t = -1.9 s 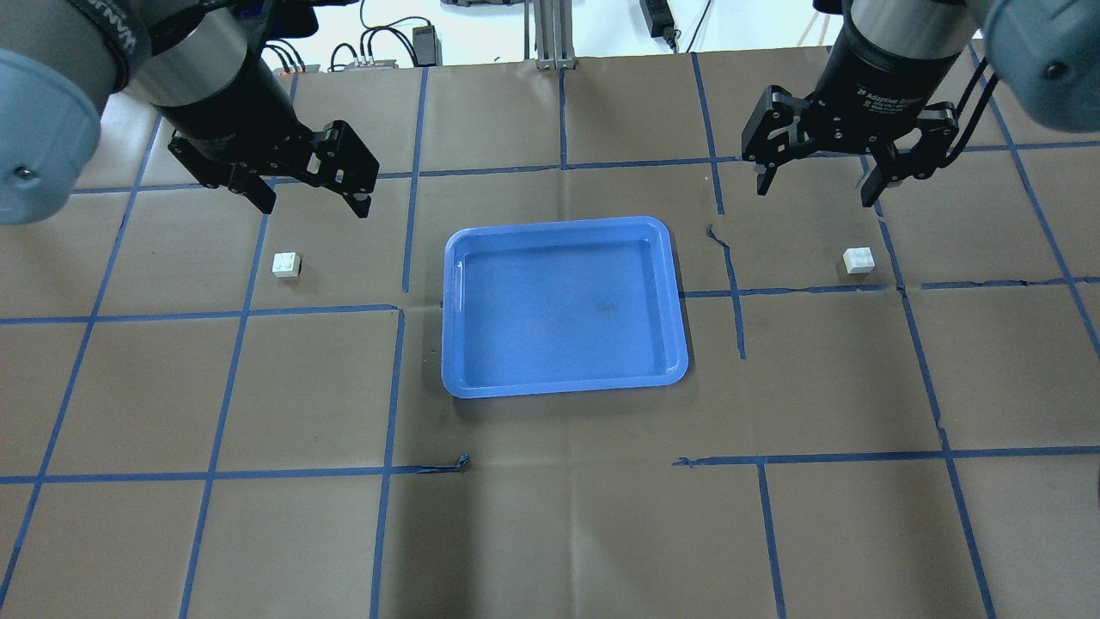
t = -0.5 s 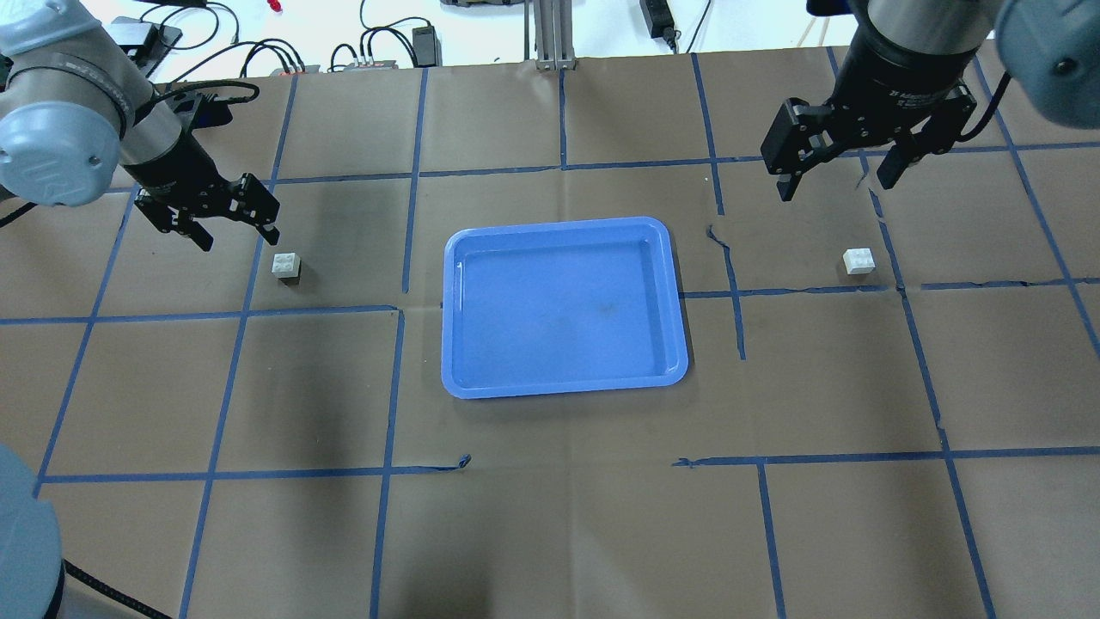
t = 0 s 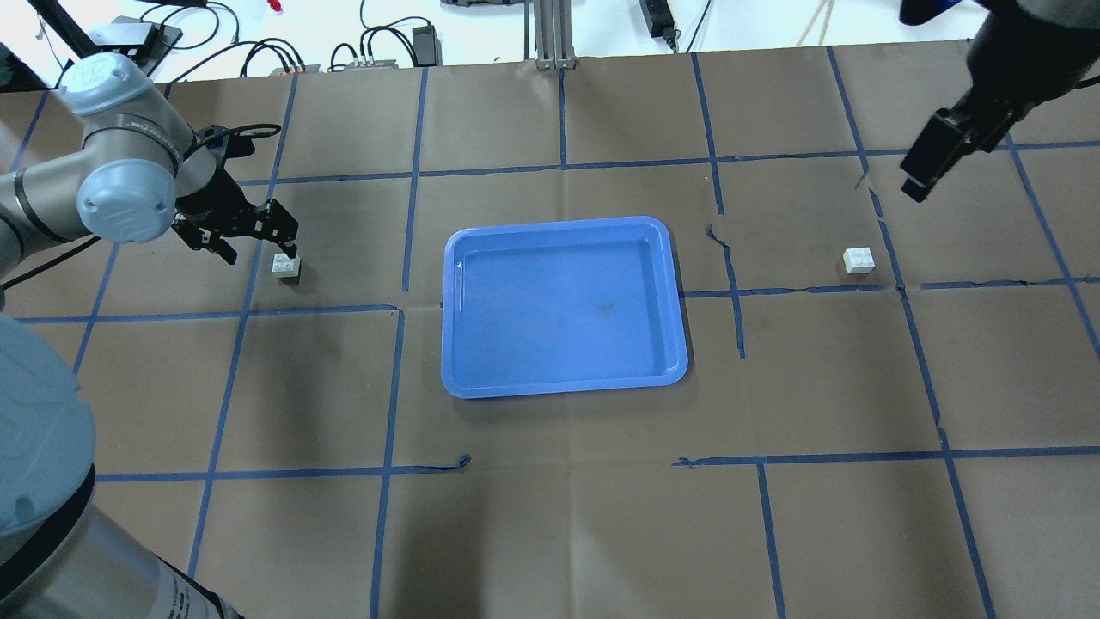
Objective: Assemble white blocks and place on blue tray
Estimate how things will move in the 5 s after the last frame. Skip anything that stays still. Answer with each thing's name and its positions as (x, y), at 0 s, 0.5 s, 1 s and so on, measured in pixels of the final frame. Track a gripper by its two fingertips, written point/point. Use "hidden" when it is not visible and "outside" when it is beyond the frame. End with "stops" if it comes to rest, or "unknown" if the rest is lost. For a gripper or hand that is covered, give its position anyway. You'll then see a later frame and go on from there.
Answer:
small white block: (287, 267) (287, 267) (301, 248) (316, 230) (376, 228) (462, 235) (553, 302) (555, 319) stops
small white block: (858, 260) (858, 260) (858, 260) (858, 260) (858, 260) (858, 260) (858, 260) (858, 260) (858, 260) (863, 235) (850, 219)
robot's left gripper: (234, 259)/(290, 253) (253, 268)/(299, 263) (270, 266)/(290, 264) (282, 242)/(302, 244) (371, 213)/(385, 228) (482, 237)/(485, 258) (548, 288)/(548, 309) (552, 306)/(552, 327) (551, 307)/(552, 327) (551, 292)/(553, 334) (536, 247)/(542, 307)
robot's right gripper: (915, 195)/(979, 150) (1013, 197)/(1010, 129) (958, 198)/(931, 136) (913, 218)/(895, 162) (882, 246)/(868, 194) (875, 262)/(859, 211) (872, 276)/(855, 226) (869, 285)/(853, 237) (862, 274)/(853, 246) (869, 253)/(863, 233) (854, 228)/(848, 206)

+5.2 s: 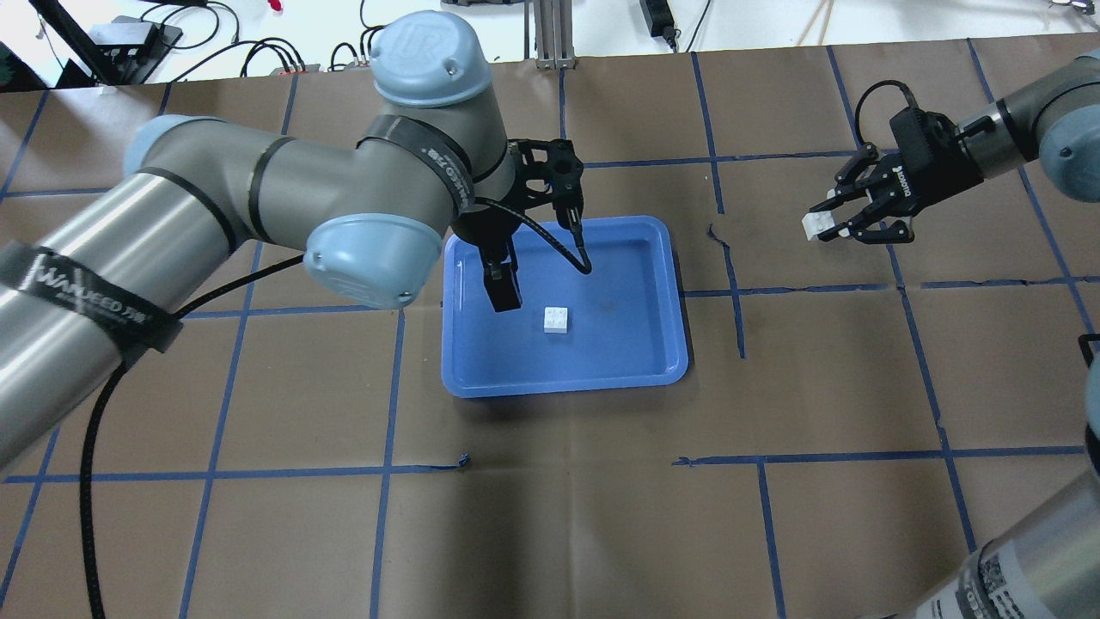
small white block: (818, 225) (733, 251) (672, 269) (600, 293) (588, 301) (585, 309) (582, 316) stops
robot's left gripper: (506, 237)/(516, 301) (443, 229)/(473, 294) (389, 226)/(457, 267) (358, 216)/(444, 230) (335, 214)/(423, 223) stops
robot's right gripper: (820, 237)/(813, 216) (720, 269)/(714, 247) (630, 288)/(628, 266) (595, 305)/(596, 284) (584, 313)/(585, 292) (578, 323)/(579, 302) stops

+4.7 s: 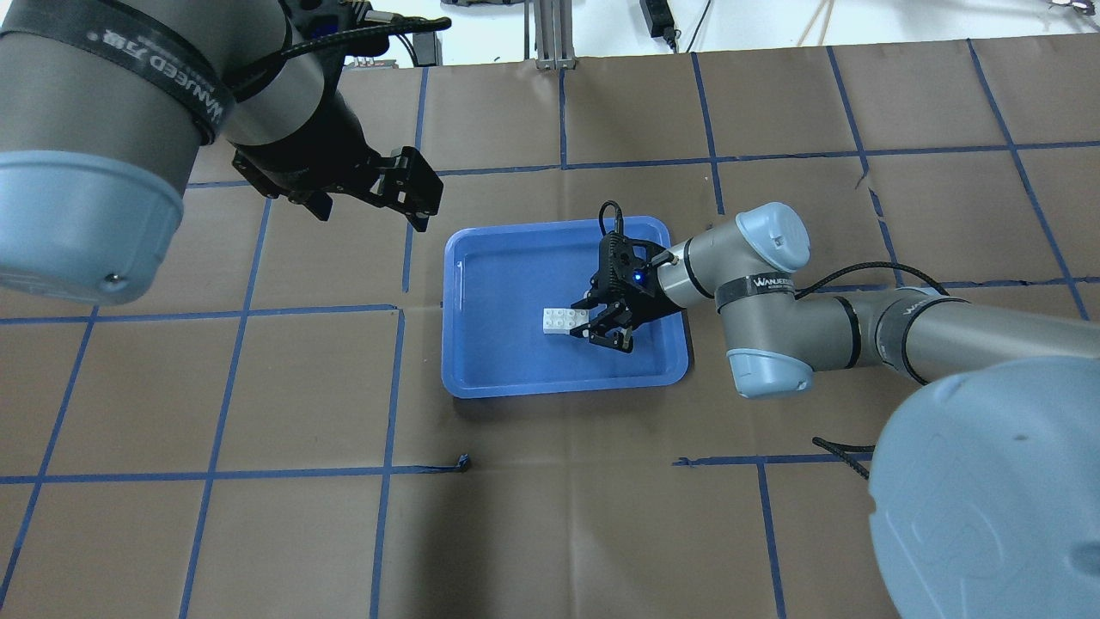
robot's right gripper: (574, 331)/(576, 310) (574, 330)/(575, 309) (574, 331)/(576, 310) (575, 336)/(576, 315) (574, 334)/(576, 313) (574, 333)/(576, 311) (574, 336)/(577, 308) (578, 335)/(585, 281) (607, 308)/(620, 254) (677, 286)/(715, 243) (737, 286)/(806, 261)

